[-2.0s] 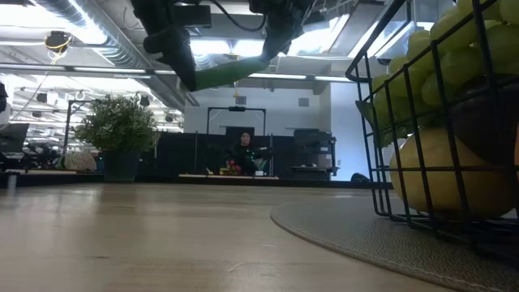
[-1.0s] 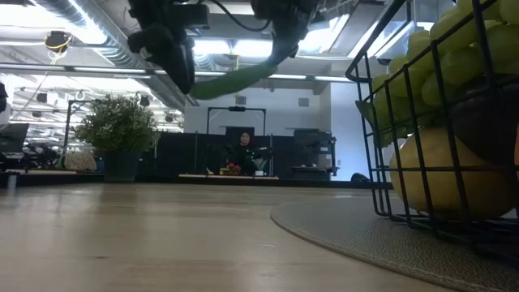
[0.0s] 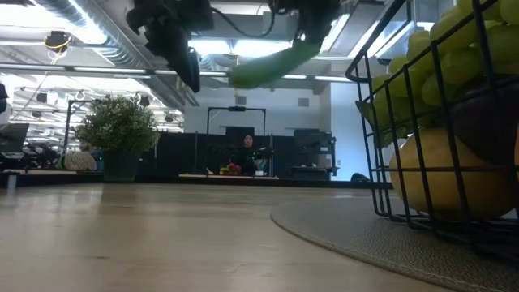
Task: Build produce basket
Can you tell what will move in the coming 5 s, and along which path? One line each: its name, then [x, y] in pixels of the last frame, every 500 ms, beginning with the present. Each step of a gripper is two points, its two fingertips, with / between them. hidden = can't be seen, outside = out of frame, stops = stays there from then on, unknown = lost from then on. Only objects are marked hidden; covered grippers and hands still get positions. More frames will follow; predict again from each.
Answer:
green cucumber: [274, 66] [330, 15] hidden hidden hidden hidden hidden hidden hidden hidden hidden
robot's left gripper: [202, 99]/[196, 95] [203, 89]/[198, 84] [208, 64]/[203, 60] [208, 65]/[203, 61] [208, 65]/[203, 61] [208, 65]/[203, 61] [206, 68]/[204, 63] [210, 80]/[211, 75] [230, 66]/[227, 61] [237, 66]/[233, 61] [243, 70]/[240, 66]
robot's right gripper: [306, 56]/[306, 56] outside outside outside outside outside [432, 28]/[433, 38] [370, 48]/[378, 51] [398, 107]/[410, 107] [405, 150]/[417, 150] [405, 153]/[417, 153]

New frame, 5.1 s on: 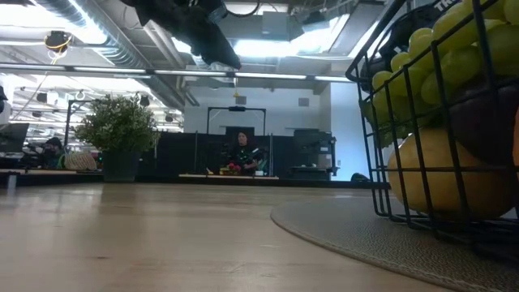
robot's right gripper: [405, 153]/[417, 153] [404, 153]/[417, 153] [403, 154]/[416, 154] [406, 173]/[423, 173] [403, 179]/[436, 177] [402, 193]/[433, 191] [410, 192]/[419, 192] [404, 193]/[417, 193] [408, 162]/[417, 162] [420, 83]/[424, 87] outside

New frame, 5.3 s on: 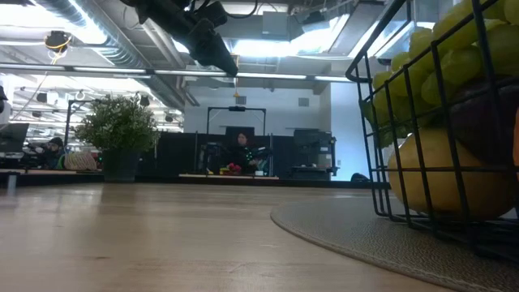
robot's left gripper: [239, 78]/[239, 77] [242, 74]/[241, 70] [244, 61]/[240, 55] [243, 54]/[238, 46] [234, 38]/[228, 28] outside outside outside outside outside outside

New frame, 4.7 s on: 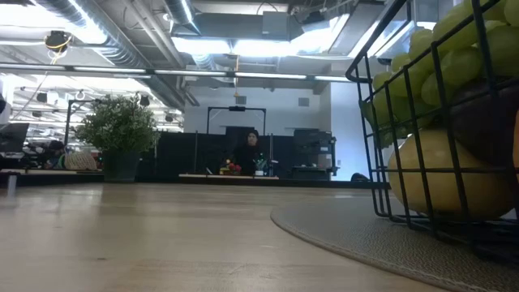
robot's left gripper: outside outside outside [131, 46]/[131, 46] [128, 59]/[128, 59] stops
robot's right gripper: outside outside outside outside [476, 35]/[476, 35] [470, 49]/[470, 49] stops

